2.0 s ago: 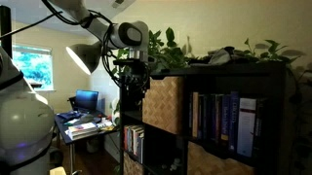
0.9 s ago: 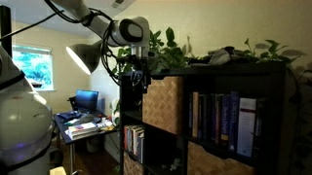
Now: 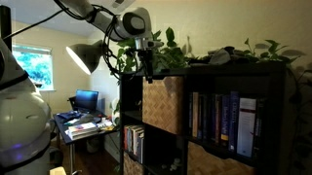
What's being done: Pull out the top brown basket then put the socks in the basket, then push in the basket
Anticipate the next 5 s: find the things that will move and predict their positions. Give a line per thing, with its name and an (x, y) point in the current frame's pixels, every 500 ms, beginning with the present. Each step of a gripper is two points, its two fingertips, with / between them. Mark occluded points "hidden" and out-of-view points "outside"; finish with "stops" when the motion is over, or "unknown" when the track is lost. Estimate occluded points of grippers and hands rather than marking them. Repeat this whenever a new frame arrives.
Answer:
gripper: (151, 83)/(148, 81) (149, 83)/(152, 80) (151, 82)/(158, 77) (154, 85)/(161, 79) (154, 86)/(162, 80) (151, 86)/(158, 81) (149, 86)/(156, 81) (146, 85)/(153, 80) (142, 83)/(149, 79) (144, 79)/(150, 75) (150, 84)/(155, 79)

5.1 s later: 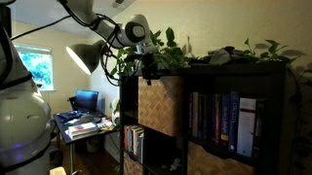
gripper: (150, 85)/(156, 80) (152, 86)/(158, 81) (151, 85)/(157, 80) (150, 86)/(156, 81) (146, 85)/(153, 81) (143, 83)/(151, 80) (142, 81)/(150, 77) (153, 67)/(159, 64) (171, 61)/(176, 59) (176, 62)/(179, 60) (186, 63)/(190, 61)

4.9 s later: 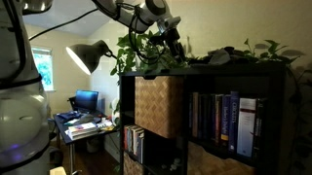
grey sock: (217, 57) (217, 57) (217, 57) (217, 57) (217, 57) (216, 57) (216, 57) (212, 55) (206, 54) (201, 55) (195, 57)
gripper: (181, 63)/(185, 61) (196, 60)/(200, 58) (199, 59)/(203, 55) (197, 64)/(202, 61) (196, 68)/(201, 66) (198, 66)/(200, 65) (198, 63)/(199, 63) (195, 54)/(196, 54) (191, 46)/(191, 46) (185, 42)/(185, 42) (181, 40)/(182, 40)

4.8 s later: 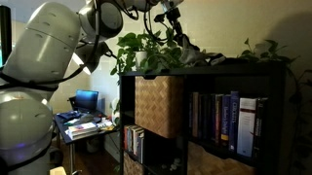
grey sock: (198, 55) (192, 58) (185, 61) (179, 64) (176, 67) (174, 69) (174, 71) stops
gripper: (183, 41)/(183, 40) (177, 41)/(177, 41) (169, 45)/(169, 45) (155, 51)/(155, 51) (146, 64)/(147, 64) (149, 78)/(149, 77) (150, 75)/(150, 73) (153, 61)/(152, 58) (172, 60)/(173, 57) (189, 58)/(190, 56) (195, 53)/(197, 53)

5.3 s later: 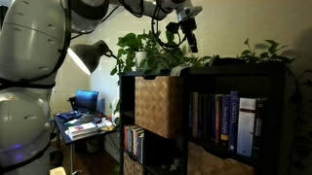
grey sock: (175, 73) (175, 73) (175, 73) (170, 74) (166, 74) (162, 75) hidden hidden hidden hidden hidden
gripper: (195, 52)/(197, 53) (187, 56)/(189, 57) (186, 66)/(188, 65) (185, 69)/(186, 68) (179, 68)/(179, 68) (165, 71)/(166, 71) (162, 73)/(162, 73) (162, 69)/(164, 68) (171, 64)/(173, 64) (172, 64)/(174, 64) (186, 53)/(186, 54)

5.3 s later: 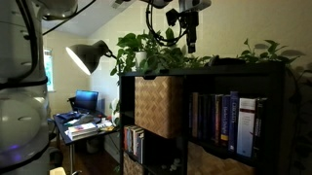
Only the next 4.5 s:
black sock: (228, 61) (228, 61) (228, 61) (228, 61) (227, 61) (225, 61) (211, 61) (195, 62) (186, 63) (179, 64)
gripper: (194, 52)/(191, 53) (208, 54)/(202, 53) (216, 59)/(207, 57) (219, 64)/(208, 61) (217, 65)/(209, 63) (210, 65)/(208, 64) (197, 58)/(196, 58) (183, 60)/(181, 60) (170, 64)/(168, 64) (157, 66)/(156, 66)

